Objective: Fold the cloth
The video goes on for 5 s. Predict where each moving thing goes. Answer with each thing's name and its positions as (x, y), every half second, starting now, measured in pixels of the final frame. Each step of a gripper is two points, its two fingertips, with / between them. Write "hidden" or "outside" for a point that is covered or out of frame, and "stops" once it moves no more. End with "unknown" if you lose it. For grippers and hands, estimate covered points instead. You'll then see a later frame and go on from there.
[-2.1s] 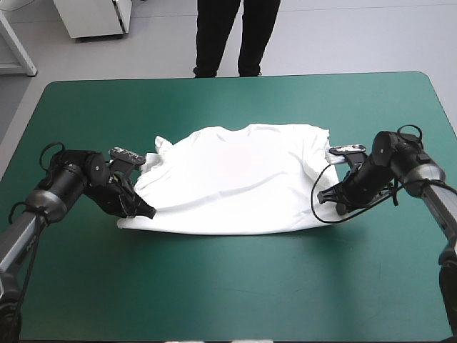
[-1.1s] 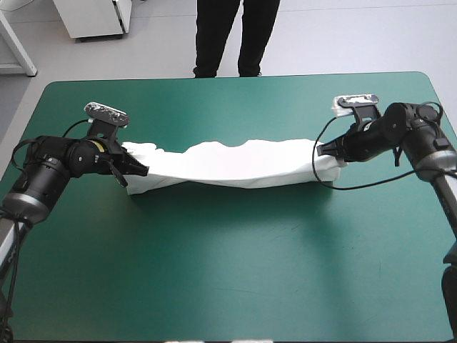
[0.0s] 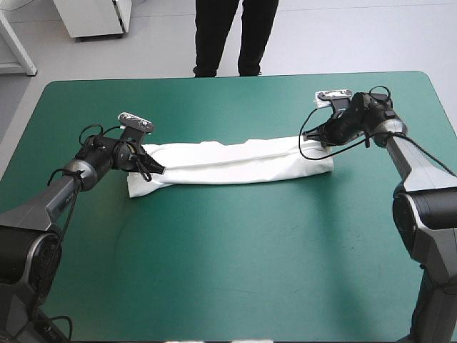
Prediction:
left gripper: (163, 174)/(164, 168) (157, 171)/(158, 164) (156, 170)/(157, 163) (195, 167)/(193, 153) (228, 150)/(228, 140) (234, 158)/(236, 149) (240, 167)/(244, 157) (242, 170)/(247, 161) (242, 170)/(247, 161) (243, 170)/(248, 161) (239, 165)/(246, 158)
right gripper: (325, 147)/(321, 139) (337, 139)/(332, 128) (353, 132)/(347, 116) (379, 153)/(377, 130) (366, 161)/(361, 137) (349, 157)/(349, 144) (331, 154)/(336, 150) (316, 154)/(329, 158) (310, 149)/(318, 152) (306, 148)/(312, 149) (306, 140)/(311, 140)

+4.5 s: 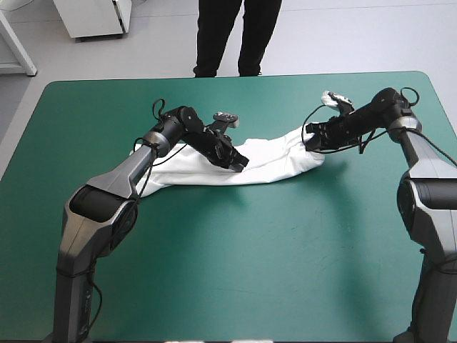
white cloth: (226, 161) (226, 159) (226, 157) (225, 154) (207, 152) (189, 159) (184, 162) (179, 165) stops
left gripper: (243, 170)/(248, 161) (239, 165)/(246, 158) (236, 161)/(244, 154) (226, 141)/(236, 136) (195, 106)/(197, 99) (177, 99)/(169, 81) (173, 105)/(165, 87) (169, 112)/(160, 93) (160, 118)/(152, 96) (146, 132)/(138, 104) (149, 134)/(147, 107)
right gripper: (306, 148)/(312, 149) (306, 140)/(311, 140) (306, 132)/(311, 131) (304, 124)/(309, 123) (258, 120)/(262, 120) (196, 136)/(200, 137) (176, 148)/(185, 148) (156, 160)/(170, 158) (204, 131)/(217, 131) (243, 119)/(255, 120) (232, 140)/(245, 142)

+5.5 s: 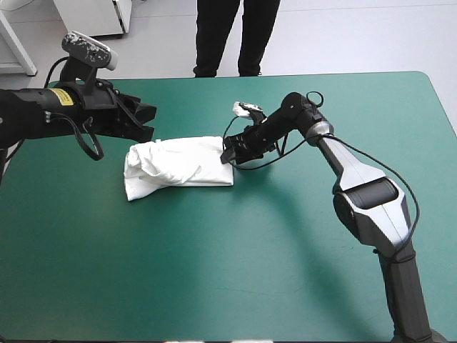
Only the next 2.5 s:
white cloth: (179, 165) (178, 165) (184, 165) (270, 150) (342, 161) (371, 175)
right gripper: (221, 161)/(236, 163) (216, 162)/(230, 164) (226, 163)/(231, 163) (311, 152)/(314, 150) (388, 172)/(390, 169) (419, 191)/(422, 188)

